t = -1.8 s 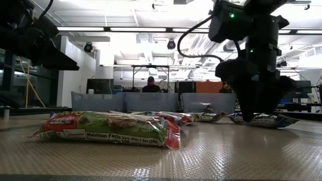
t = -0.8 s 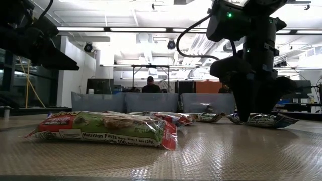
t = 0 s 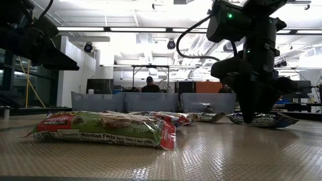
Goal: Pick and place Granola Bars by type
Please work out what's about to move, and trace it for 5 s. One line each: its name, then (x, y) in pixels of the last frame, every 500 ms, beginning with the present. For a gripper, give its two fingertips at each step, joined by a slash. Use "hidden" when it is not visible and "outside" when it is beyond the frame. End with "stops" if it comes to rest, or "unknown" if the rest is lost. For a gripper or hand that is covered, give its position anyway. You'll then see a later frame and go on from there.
blue and silver granola bar: (262, 120) (250, 102) (225, 73) (159, 13) hidden hidden hidden (146, 38) (146, 73) (158, 88) (165, 91)
robot's right gripper: (249, 129)/(257, 130) (249, 118)/(254, 120) (211, 78)/(215, 82) outside/(145, 1) outside outside outside (144, 21)/(145, 22) (144, 71)/(146, 72) (159, 88)/(161, 89) (163, 90)/(165, 90)

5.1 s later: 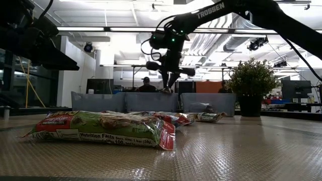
blue and silver granola bar: (167, 92) (168, 92) (167, 97) (166, 109) stops
robot's right gripper: (164, 90)/(166, 91) (165, 91)/(166, 92) (162, 91)/(166, 92) (150, 78)/(154, 80) (137, 32)/(141, 37) (130, 2)/(134, 8) (158, 15)/(164, 19) (197, 67)/(202, 67) (215, 61)/(221, 63) (215, 67)/(219, 70) (211, 86)/(216, 90)

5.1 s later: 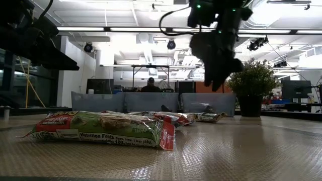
robot's right gripper: (206, 87)/(212, 91) (189, 93)/(199, 94) (187, 102)/(199, 102) (189, 110)/(201, 110) (185, 109)/(197, 109) (182, 109)/(194, 109) (183, 116)/(195, 116) (185, 121)/(197, 120) (186, 121)/(197, 120) (187, 123)/(196, 123) (190, 128)/(197, 128)

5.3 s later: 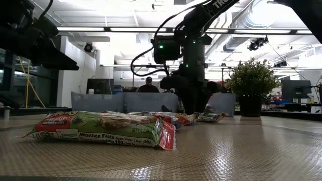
green and silver granola bar: (206, 117) (204, 117) (202, 116) (193, 103) (177, 78) (158, 42) (161, 36) (175, 42) (187, 52) (195, 71) (203, 90)
robot's right gripper: (189, 124)/(195, 123) (185, 120)/(190, 120) (185, 120)/(190, 120) (184, 116)/(188, 116) (164, 76)/(168, 79) (149, 33)/(153, 37) (150, 28)/(154, 32) (157, 25)/(161, 27) (192, 54)/(196, 55) (199, 78)/(203, 78) (203, 90)/(206, 90)

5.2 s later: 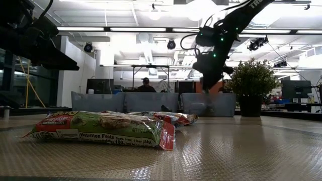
green and silver granola bar: (207, 97) (213, 101) (206, 98) (204, 103) (203, 110) stops
robot's right gripper: (203, 90)/(206, 90) (210, 94)/(213, 94) (204, 89)/(207, 89) (198, 85)/(203, 86) (168, 62)/(172, 67) (138, 15)/(142, 27) (141, 14)/(147, 28) (153, 19)/(159, 33) (137, 31)/(146, 40) (152, 73)/(166, 77) (161, 88)/(174, 89)

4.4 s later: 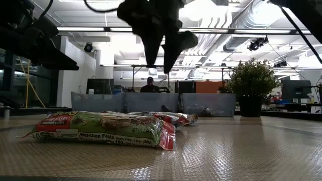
robot's right gripper: (152, 67)/(165, 72) (162, 88)/(175, 89) (165, 101)/(177, 101) (174, 115)/(185, 114) (167, 117)/(181, 115) (168, 117)/(182, 115) (172, 116)/(185, 115) (169, 125)/(183, 123) (168, 129)/(181, 126) (172, 129)/(181, 127) (174, 129)/(181, 127)

